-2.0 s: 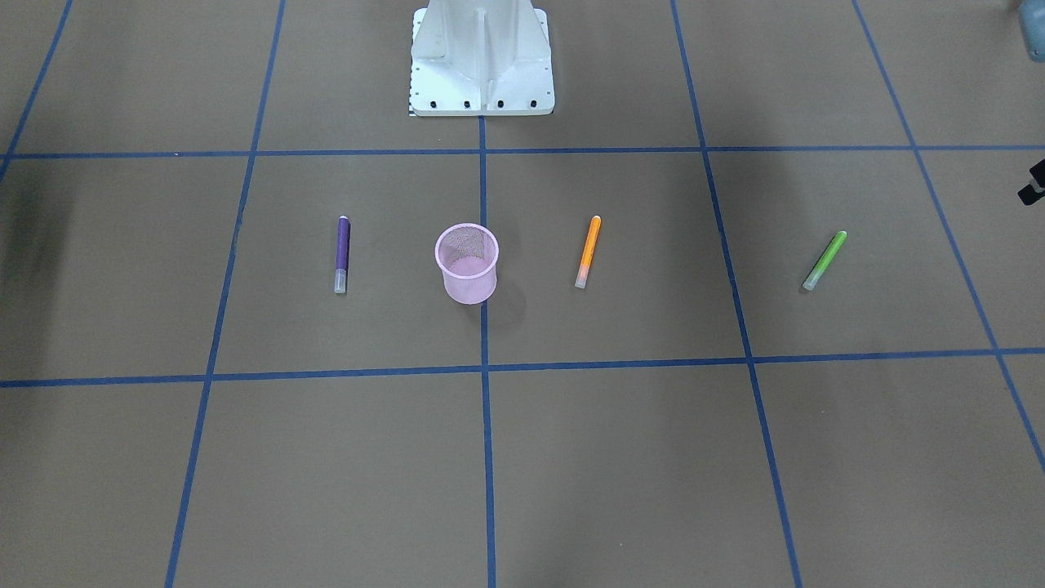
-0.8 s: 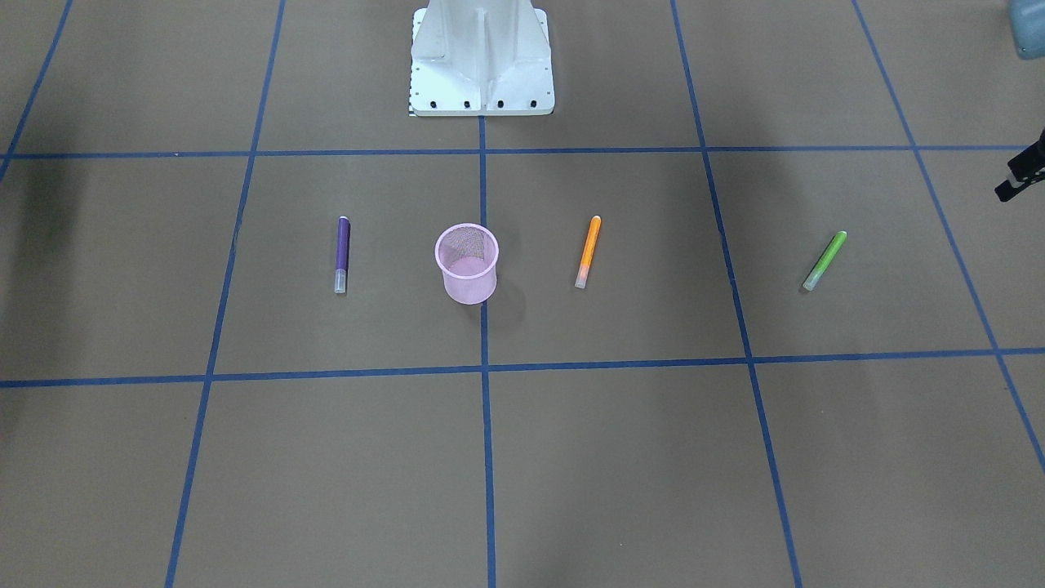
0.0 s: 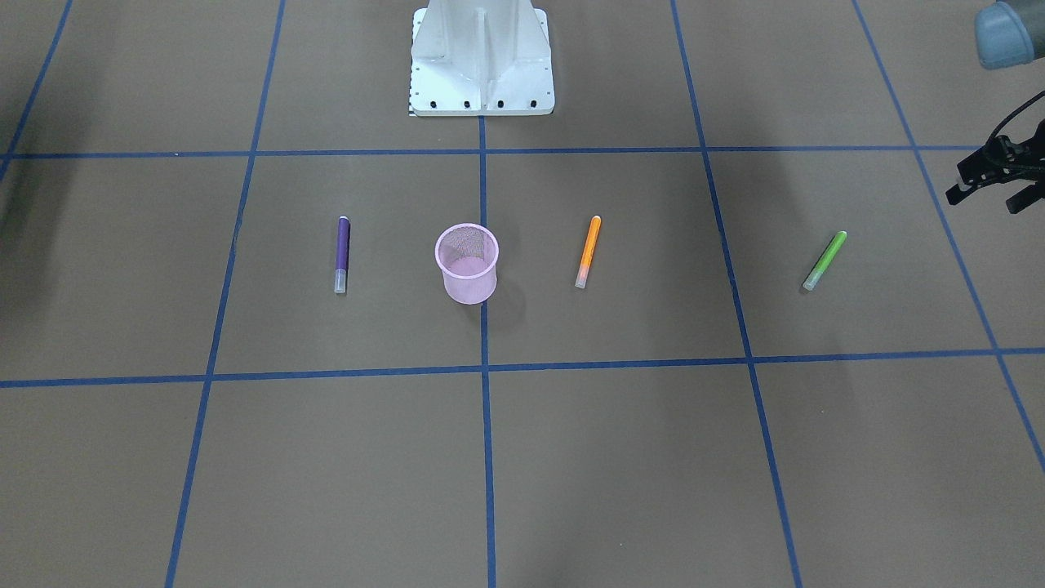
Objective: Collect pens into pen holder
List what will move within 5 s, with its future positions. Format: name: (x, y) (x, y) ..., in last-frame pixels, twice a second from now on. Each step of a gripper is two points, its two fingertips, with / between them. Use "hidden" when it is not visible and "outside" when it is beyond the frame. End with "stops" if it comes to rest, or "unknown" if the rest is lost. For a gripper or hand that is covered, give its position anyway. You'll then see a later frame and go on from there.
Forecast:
robot's left gripper: (1007, 210)/(951, 201) (1006, 210)/(950, 201) (1005, 210)/(949, 200) (1005, 210)/(949, 200) (1005, 210)/(949, 200) (1005, 210)/(949, 201) (1005, 210)/(949, 201) (1005, 210)/(949, 201) (994, 220)/(937, 206) (922, 251)/(862, 239) (891, 263)/(829, 250)
robot's right gripper: outside outside outside outside outside outside outside outside outside outside (134, 332)/(122, 330)

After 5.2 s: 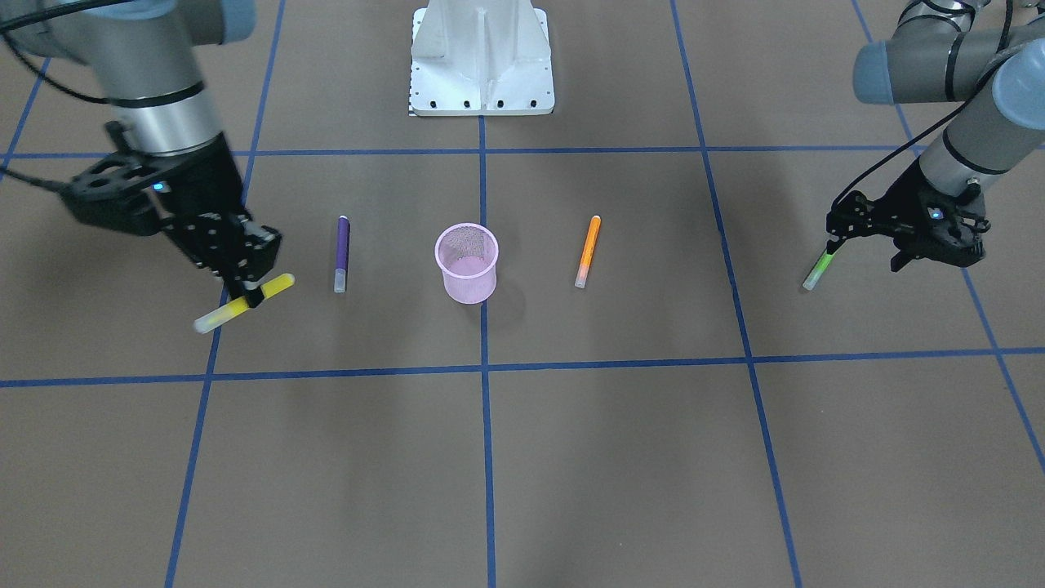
yellow pen: (243, 302) (312, 289) (381, 276) (449, 263) (462, 263) stops
green pen: (825, 260) (825, 260) (825, 260) (825, 260) (825, 260) (825, 260) (825, 260) (825, 260) (821, 259) (812, 257) (802, 255)
robot's left gripper: (890, 268)/(831, 252) (894, 276)/(836, 256) (896, 278)/(838, 259) (901, 282)/(842, 264) (882, 281)/(827, 260) (854, 279)/(810, 255) (855, 283)/(818, 258) (850, 285)/(818, 265) (847, 284)/(817, 265) (840, 280)/(815, 264) (824, 271)/(816, 265)
robot's right gripper: (251, 307)/(239, 304) (410, 271)/(398, 268) (451, 261)/(440, 258) (458, 250)/(445, 248) (453, 231)/(399, 224) (356, 257)/(288, 252) (280, 271)/(206, 270) (270, 273)/(196, 272) stops

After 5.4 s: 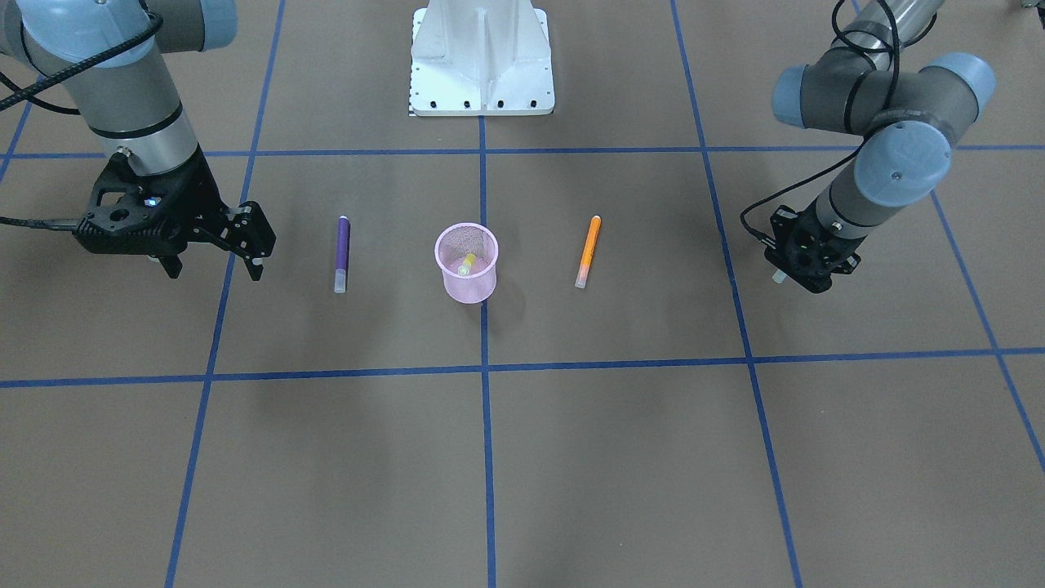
green pen: (795, 253) (675, 259) (569, 262) (477, 263) (452, 255) (454, 255) (465, 263) stops
robot's left gripper: (795, 265)/(786, 259) (686, 269)/(677, 262) (551, 271)/(541, 264) (474, 280)/(465, 273) (449, 266)/(439, 258) (450, 263)/(429, 247) (539, 268)/(477, 233) (733, 280)/(664, 246) (787, 283)/(718, 248) stops
robot's right gripper: (257, 277)/(182, 275) (205, 294)/(125, 294) (150, 316)/(69, 317) (119, 326)/(40, 328) (118, 330)/(39, 332) (118, 330)/(40, 332) (195, 323)/(126, 324) (313, 285)/(254, 283) (360, 251)/(309, 250) (360, 252)/(316, 251) (353, 255)/(325, 255)

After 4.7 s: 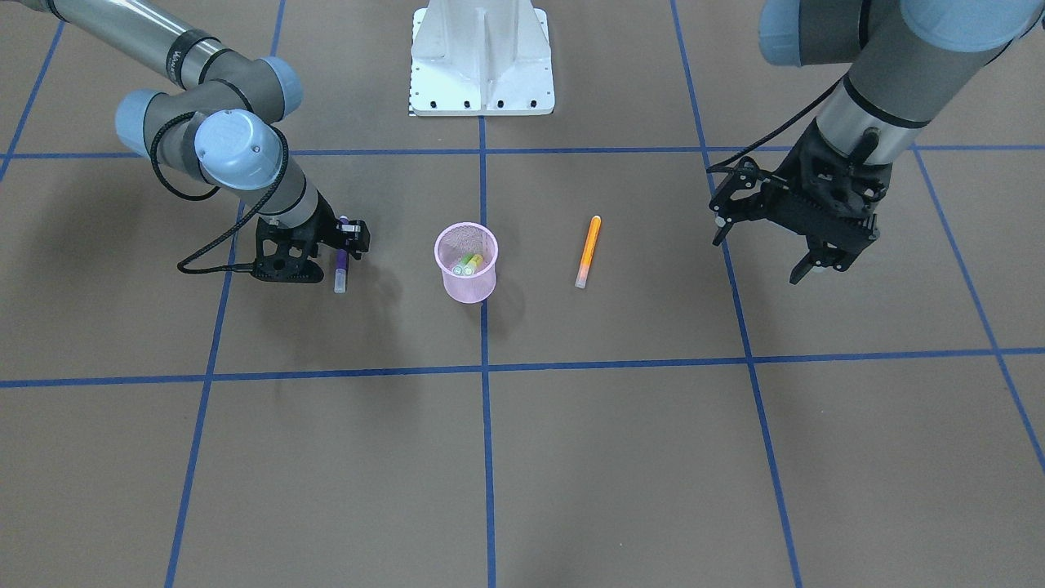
purple pen: (341, 255) (341, 257) (340, 258) (346, 258) (383, 250) (415, 251) (441, 251) (452, 250) stops
robot's left gripper: (790, 278)/(719, 243) (792, 276)/(721, 241) (791, 275)/(721, 239) (784, 278)/(714, 243) (777, 284)/(709, 249) (774, 288)/(707, 254) (745, 280)/(681, 247) (672, 252)/(614, 224) (629, 259)/(577, 237) (612, 264)/(567, 246) (606, 264)/(566, 247)
robot's right gripper: (358, 254)/(316, 253) (352, 255)/(327, 254) (348, 252)/(338, 252) (350, 257)/(339, 256) (396, 249)/(385, 246) (438, 252)/(427, 249) (446, 248)/(419, 240) (377, 231)/(313, 219) (183, 267)/(109, 264) (95, 273)/(19, 276) (90, 273)/(15, 276)

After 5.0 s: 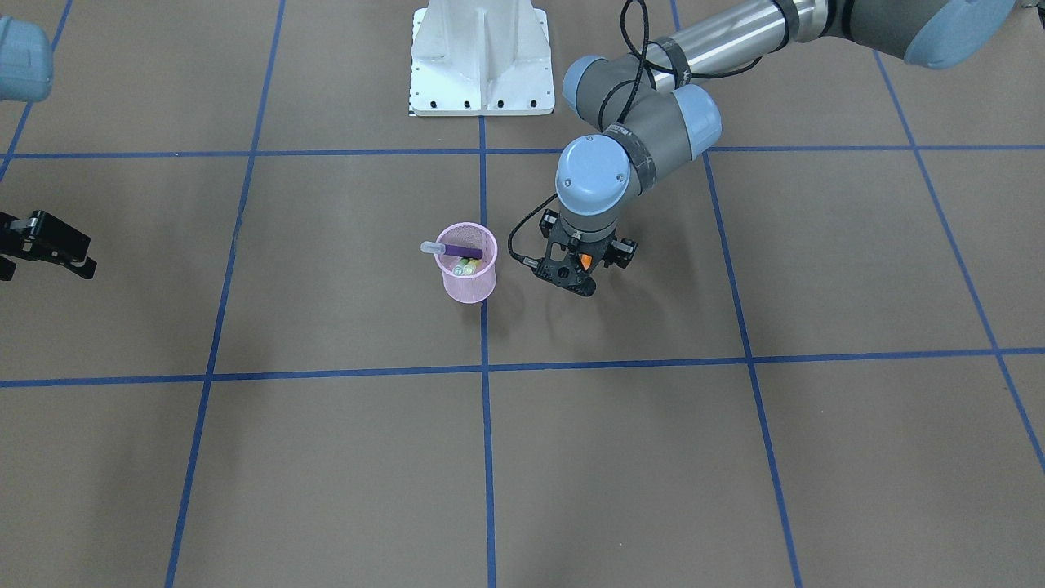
orange pen: (588, 252) (588, 252) (588, 252) (580, 250) (534, 241) (489, 233) (459, 230) (459, 238) (459, 247) stops
robot's left gripper: (606, 264)/(565, 247) (603, 263)/(571, 250) (599, 262)/(576, 253) (588, 259)/(580, 255) (554, 251)/(545, 247) (488, 236)/(477, 232) (458, 235)/(448, 231) (458, 244)/(448, 241) (469, 251)/(430, 238) (574, 256)/(511, 238) (865, 262)/(790, 241)
robot's right gripper: (90, 273)/(15, 276) (89, 273)/(14, 275) (89, 273)/(14, 275) (85, 273)/(9, 275) (76, 274)/outside (70, 275)/outside (69, 275)/outside (68, 275)/outside (64, 276)/outside outside outside

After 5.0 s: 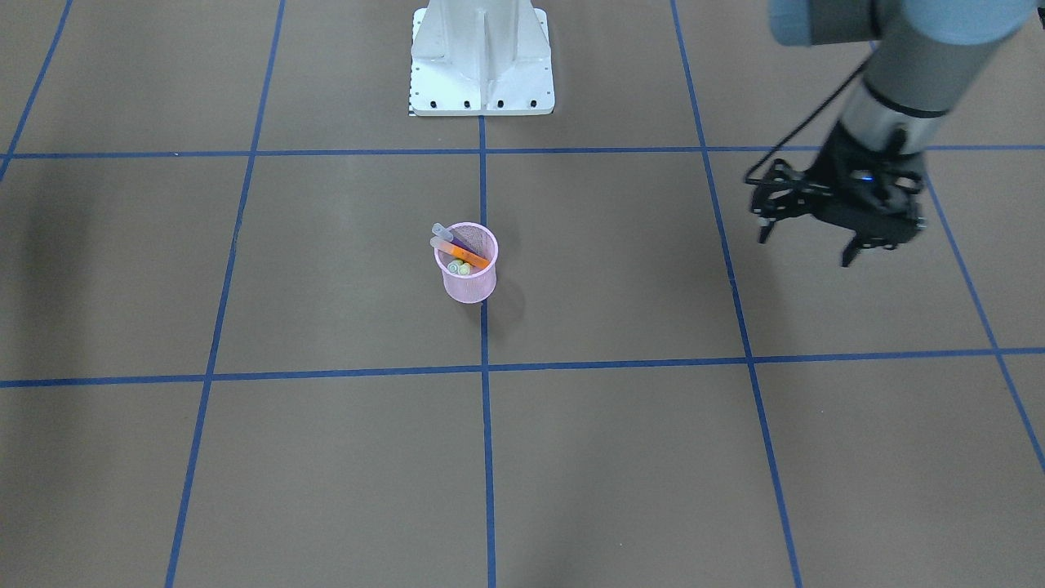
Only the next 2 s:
robot's left gripper: (835, 262)/(761, 241) (1037, 239)/(973, 226) outside outside outside

